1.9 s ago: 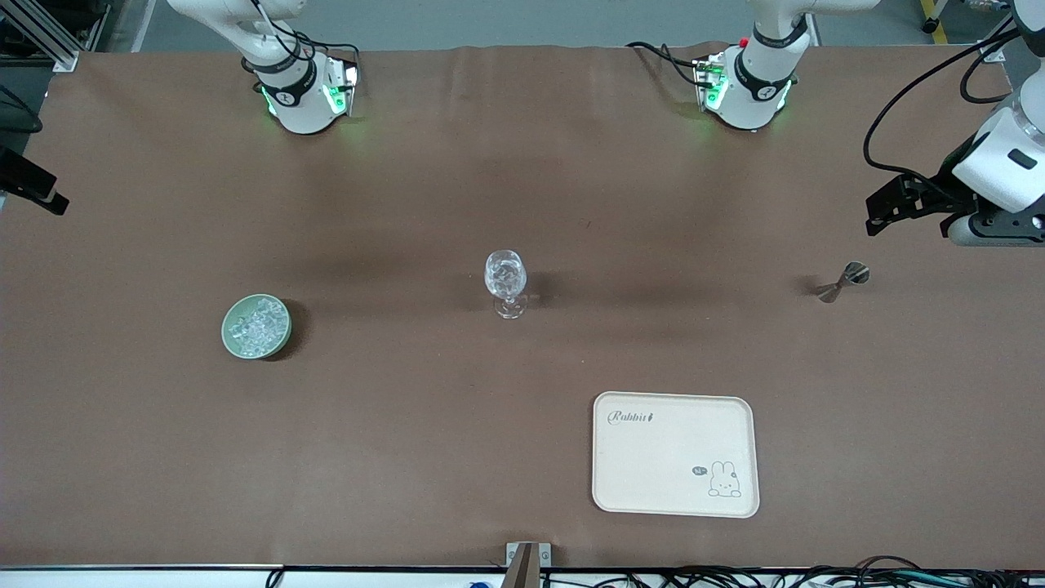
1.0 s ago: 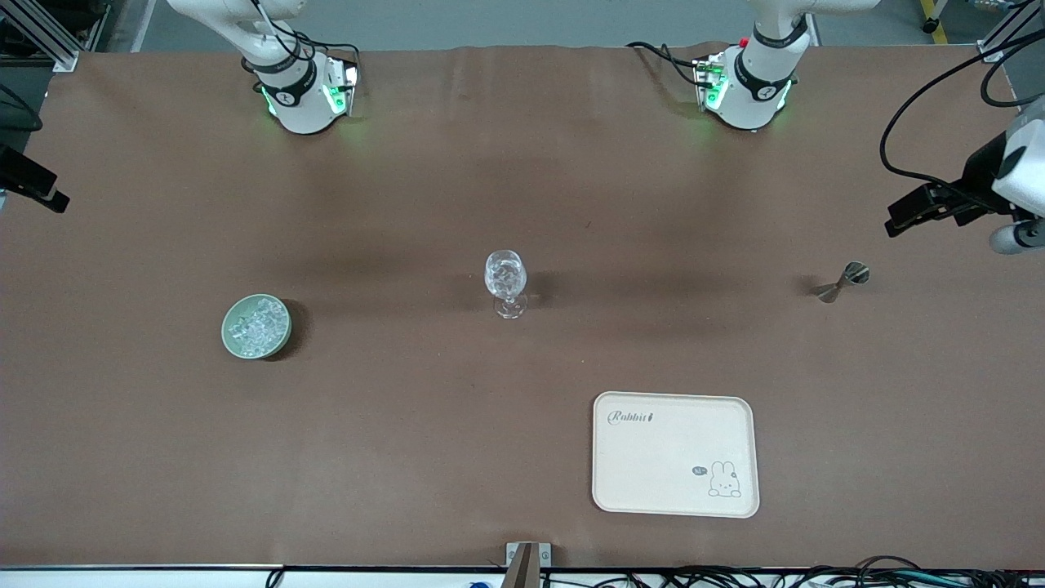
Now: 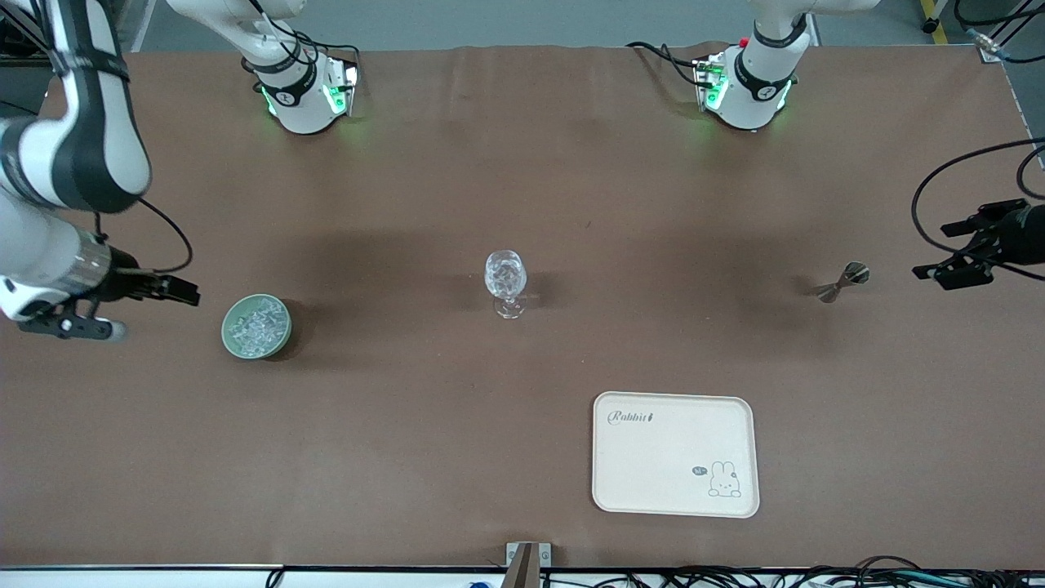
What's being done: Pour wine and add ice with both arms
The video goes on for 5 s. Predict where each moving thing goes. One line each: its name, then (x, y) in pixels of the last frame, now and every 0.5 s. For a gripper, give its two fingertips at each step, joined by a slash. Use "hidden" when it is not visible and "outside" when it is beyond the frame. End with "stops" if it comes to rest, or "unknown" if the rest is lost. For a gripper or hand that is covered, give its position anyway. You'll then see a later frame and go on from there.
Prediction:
clear ice cube: (256, 332) (256, 332) (256, 332) (256, 332) (256, 332) (256, 332) (256, 332) (253, 331) (195, 329) (137, 327) (64, 284)
robot's left gripper: (917, 272)/(943, 233) (907, 292)/(919, 249) (897, 303)/(901, 258) (889, 296)/(888, 254) (881, 292)/(878, 252) (865, 291)/(860, 253) (851, 294)/(846, 256) (845, 299)/(838, 262) stops
robot's right gripper: (140, 293)/(191, 298) (198, 332)/(243, 338) (221, 326)/(260, 330) (232, 324)/(260, 327) (237, 323)/(263, 327) (241, 324)/(263, 327) (248, 326)/(258, 327) (247, 326)/(257, 328) (220, 333)/(231, 336) (140, 324)/(152, 327) (60, 276)/(75, 279)

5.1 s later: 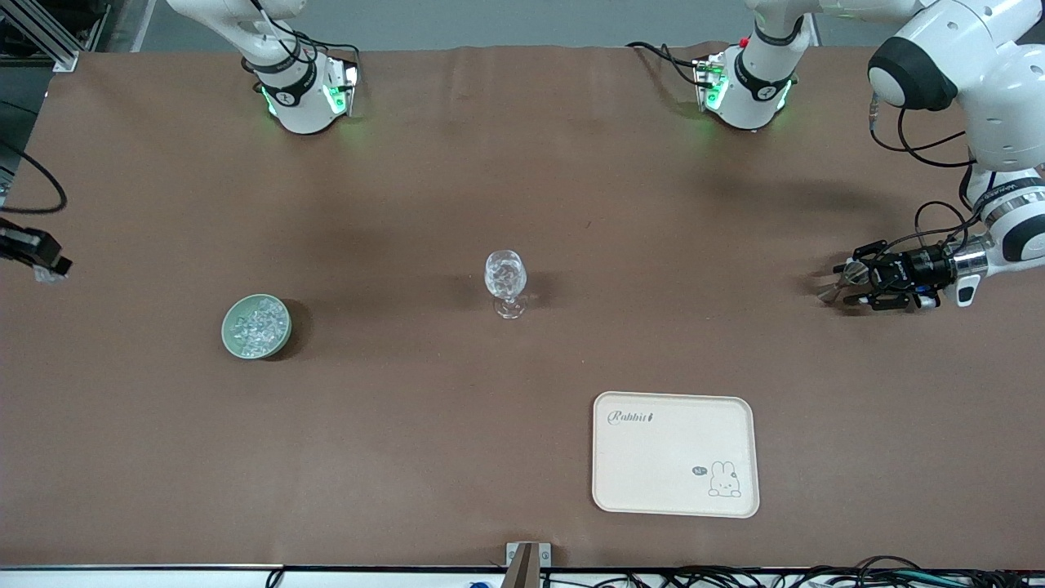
metal jigger: (844, 283) (844, 283) (844, 283) (841, 284) (852, 289) (848, 288) (844, 287) (819, 277) (773, 264) (684, 251) (617, 260)
clear ice cube: (49, 274) (22, 228) (29, 222) (29, 219) (28, 219) (24, 213) stops
robot's left gripper: (845, 298)/(835, 270) (844, 298)/(834, 273) (838, 290)/(835, 281) (835, 290)/(832, 280) (848, 296)/(846, 286) (847, 297)/(844, 287) (834, 295)/(833, 285) (820, 286)/(819, 275) (766, 274)/(766, 263) (679, 260)/(681, 249) (608, 269)/(609, 258)
robot's right gripper: (48, 263)/(64, 266) (17, 213)/(34, 217) (29, 214)/(46, 217) (29, 210)/(46, 213) (31, 214)/(48, 217) (22, 202)/(39, 204) stops

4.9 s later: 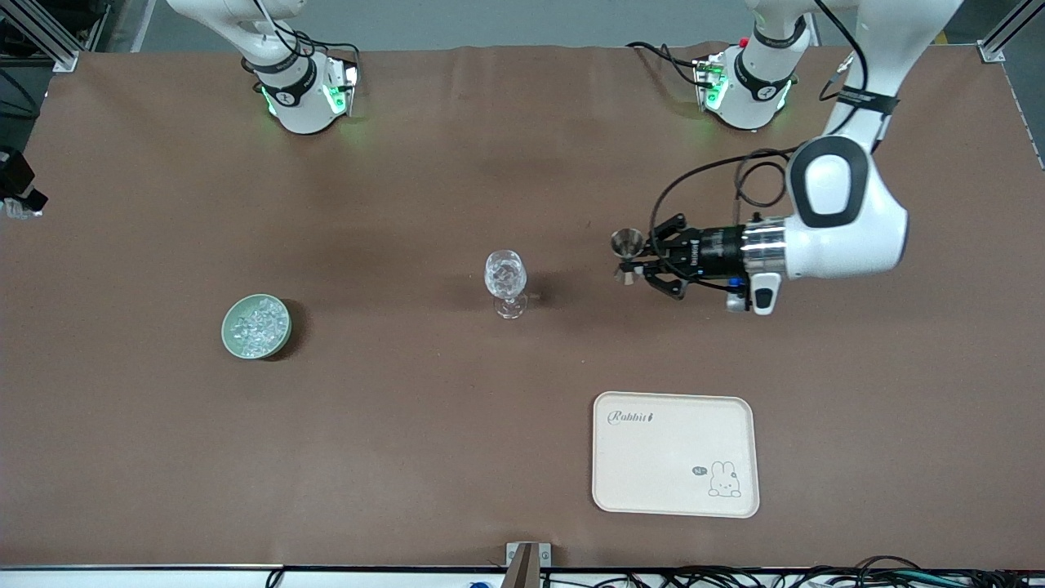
metal jigger: (627, 256) (579, 273) (531, 290) (528, 283) (527, 278) (529, 279) (538, 285) stops
robot's left gripper: (623, 267)/(624, 256) (568, 274)/(570, 263) (546, 301)/(547, 291) (538, 294)/(541, 284) (543, 296)/(546, 286) (538, 293)/(542, 284) stops

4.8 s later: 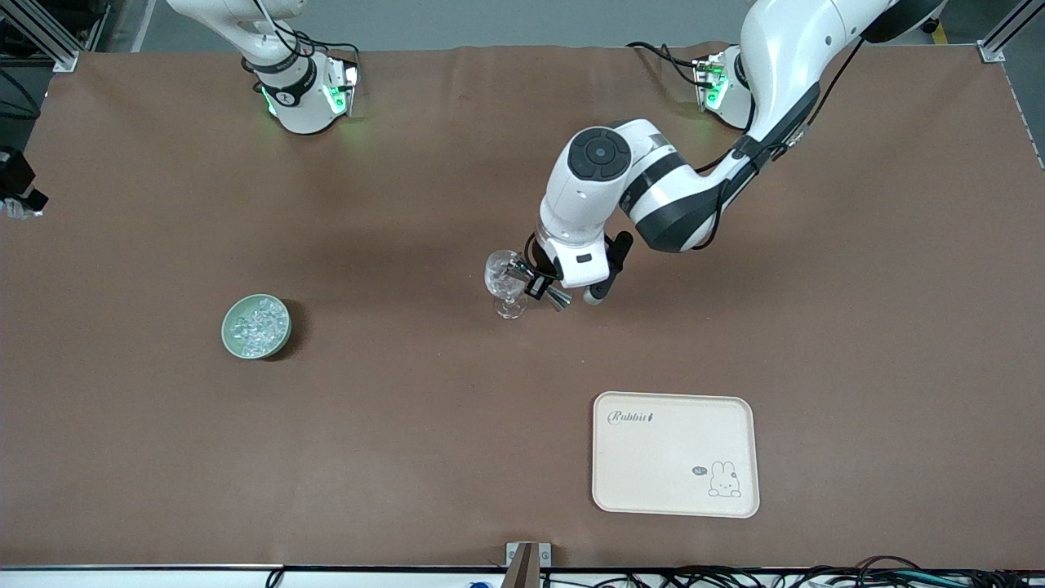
metal jigger: (539, 284) (538, 281) (541, 282) (551, 291) (588, 320) (637, 360) (673, 387) (690, 405) (684, 423) (678, 442) (672, 454)
clear ice cube: (20, 207) (20, 207) (21, 207) (25, 207) (88, 210) (203, 226) (332, 255) (415, 264) (451, 263) (486, 262) (509, 261)
robot's left gripper: (537, 290)/(542, 282) (538, 285)/(544, 276) (533, 288)/(537, 278) (547, 296)/(551, 285) (605, 341)/(607, 329) (641, 375)/(641, 364) (676, 400)/(675, 389) (685, 416)/(683, 404) (683, 433)/(680, 421) (684, 457)/(679, 445) (668, 465)/(663, 454)
robot's right gripper: (24, 202)/(41, 205) (24, 202)/(40, 205) (24, 202)/(40, 204) (25, 201)/(41, 204) (63, 199)/(80, 201) (209, 217)/(224, 220) (335, 248)/(348, 253) (426, 256)/(437, 262) (481, 257)/(492, 263) (499, 259)/(509, 264) (511, 247)/(521, 252)

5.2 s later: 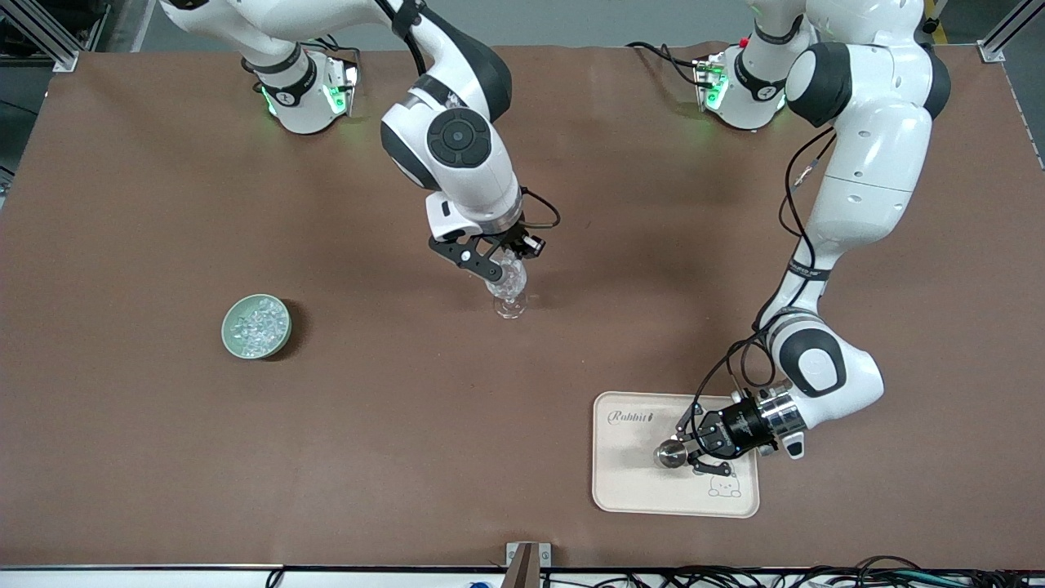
robot's left gripper: (667, 463)/(662, 453) (670, 463)/(665, 453) (678, 472)/(667, 448) (702, 487)/(678, 440) (746, 473)/(726, 423) (790, 445)/(782, 395) (821, 406)/(837, 367) (859, 355)/(905, 342) (843, 269)/(905, 266) (823, 216)/(887, 216) (842, 237)/(907, 235)
robot's right gripper: (509, 248)/(519, 254) (508, 250)/(518, 256) (506, 253)/(516, 258) (504, 254)/(515, 259) (498, 252)/(519, 263) (462, 251)/(507, 275) (289, 284)/(339, 315) (121, 290)/(182, 317) outside/(62, 250) outside/(51, 218) outside/(53, 218)

